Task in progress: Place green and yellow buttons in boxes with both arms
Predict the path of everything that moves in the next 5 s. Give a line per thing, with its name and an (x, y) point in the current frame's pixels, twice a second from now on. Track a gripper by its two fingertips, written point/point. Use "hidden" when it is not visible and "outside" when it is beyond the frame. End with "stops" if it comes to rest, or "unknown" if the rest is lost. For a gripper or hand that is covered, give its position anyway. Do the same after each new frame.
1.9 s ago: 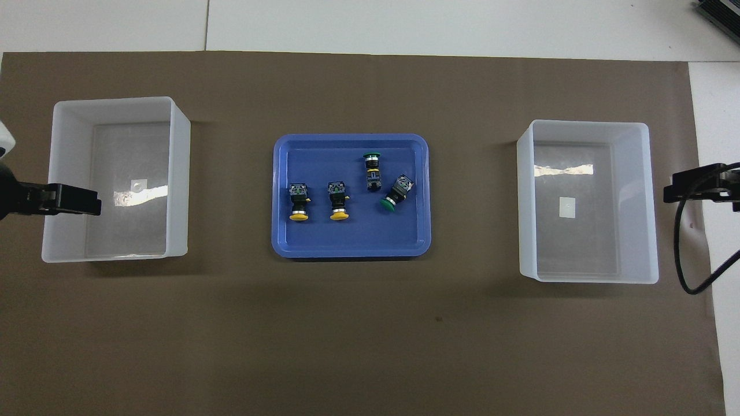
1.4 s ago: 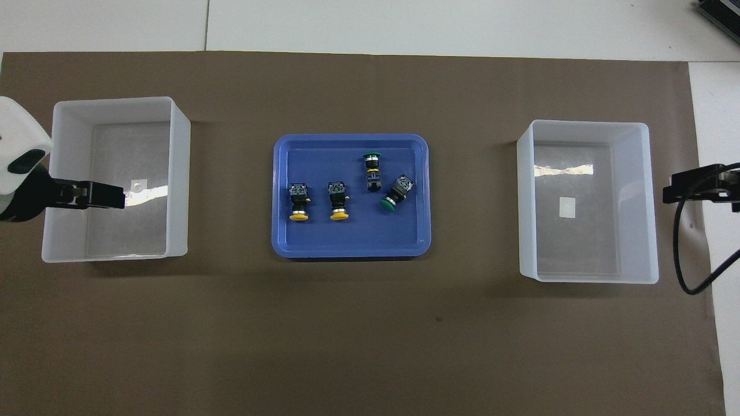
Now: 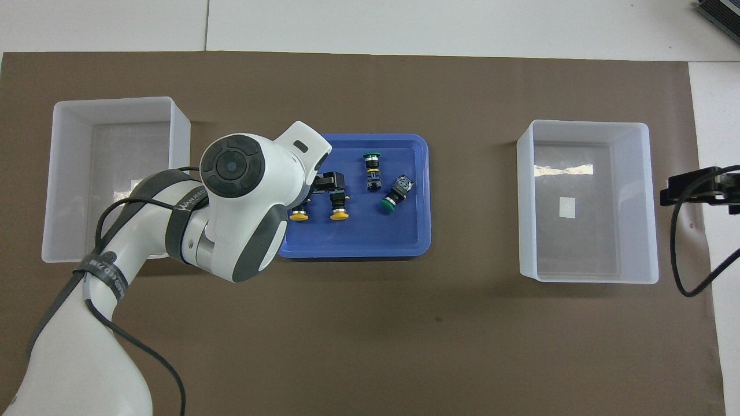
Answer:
yellow push button: (338, 201) (338, 201) (338, 201) (338, 201) (338, 201) (336, 201) (328, 187) (278, 153) (181, 125) (135, 142) (134, 161)
robot's left gripper: (329, 183)/(286, 188) (351, 186)/(310, 191) (357, 190)/(317, 195) (358, 192)/(322, 196) (350, 191)/(329, 194) (348, 191)/(330, 193) (342, 181)/(323, 183) (282, 132)/(262, 138) (188, 112)/(167, 119) (126, 125)/(104, 128) (148, 153)/(128, 155)
robot's right gripper: (731, 206)/(666, 198) (731, 206)/(666, 199) (729, 208)/(665, 200) (729, 208)/(665, 200) (729, 208)/(665, 200) (729, 208)/(665, 201) (730, 208)/(665, 201) (642, 170)/(581, 166) (484, 144)/(435, 136) (412, 154)/(368, 154) (397, 152)/(356, 155)

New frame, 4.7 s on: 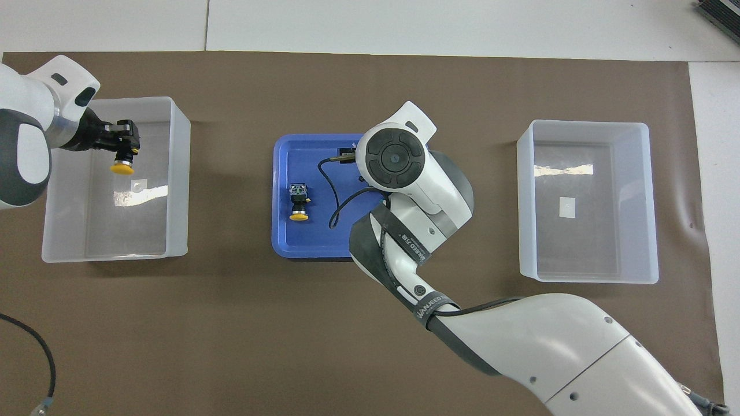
yellow push button: (124, 153) (139, 165) (143, 169) (148, 172) (149, 172) (149, 172) (149, 172) (149, 172) hidden hidden hidden
green push button: hidden hidden hidden hidden hidden hidden (541, 140) (594, 163) (587, 192) (578, 202) (578, 203)
robot's left gripper: (134, 141)/(113, 144) (153, 157)/(134, 160) (160, 162)/(141, 163) (157, 161)/(138, 163) (161, 161)/(133, 164) (147, 142)/(102, 146) (127, 138)/(77, 142) (206, 139)/(155, 145) (274, 143)/(232, 150) (307, 171)/(276, 176) (319, 189)/(289, 193)
robot's right gripper: (399, 153)/(356, 155) (398, 149)/(359, 155) (395, 159)/(362, 166) (389, 167)/(364, 172) (377, 168)/(364, 170) (439, 140)/(422, 139) (555, 140)/(539, 139) (605, 183)/(590, 183) (591, 198)/(577, 199) (602, 193)/(560, 196) (651, 171)/(598, 169)

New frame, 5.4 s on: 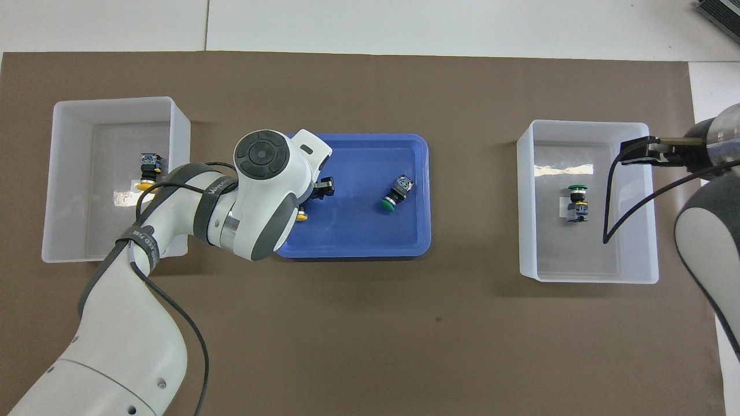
yellow push button: (298, 202) (299, 202) (299, 200) (258, 172) (199, 142) (138, 145) (92, 155) (97, 161) (98, 165) (104, 169) (111, 174)
robot's left gripper: (319, 193)/(289, 198) (313, 196)/(293, 200) (311, 194)/(292, 198) (280, 156)/(259, 162) (191, 135)/(168, 141) (118, 137)/(94, 140) (115, 155)/(93, 156) (108, 160)/(87, 160) (116, 162)/(96, 161) (126, 167)/(106, 167) (127, 169)/(108, 169)
robot's right gripper: (702, 165)/(638, 159) outside/(682, 169) outside/(686, 175) outside/(678, 178) (713, 184)/(647, 177) (523, 164)/(472, 148) (421, 175)/(382, 154) (408, 193)/(372, 173) (410, 203)/(378, 184) (401, 200)/(386, 192) (410, 186)/(395, 176)

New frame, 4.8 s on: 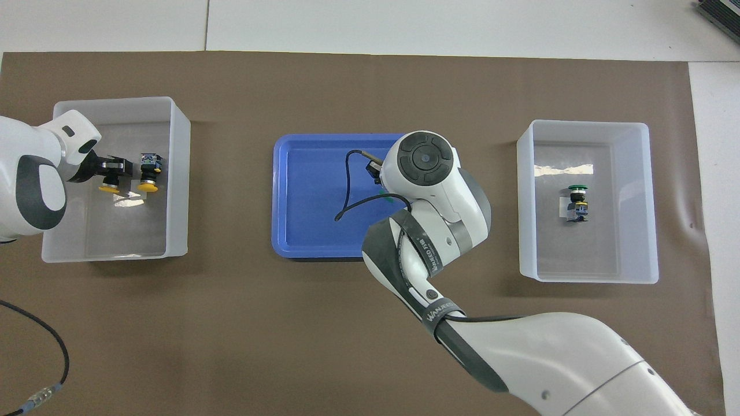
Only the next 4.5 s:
green push button: hidden (470, 164) (563, 163) (570, 193) (557, 198) stops
robot's left gripper: (127, 169)/(108, 169) (132, 169)/(100, 169) (121, 153)/(80, 151) (111, 151)/(62, 150) (92, 164)/(33, 162) (110, 207)/(52, 204) (134, 202)/(75, 203) (114, 185)/(53, 187) (92, 178)/(29, 182) (93, 176)/(30, 179)
robot's right gripper: (401, 194)/(387, 185) (486, 163)/(467, 154) (599, 172)/(579, 169) (584, 199)/(566, 197) (588, 201)/(556, 195) (640, 177)/(590, 171) (715, 185)/(651, 178) outside/(679, 192) outside/(679, 194) (738, 207)/(671, 200)

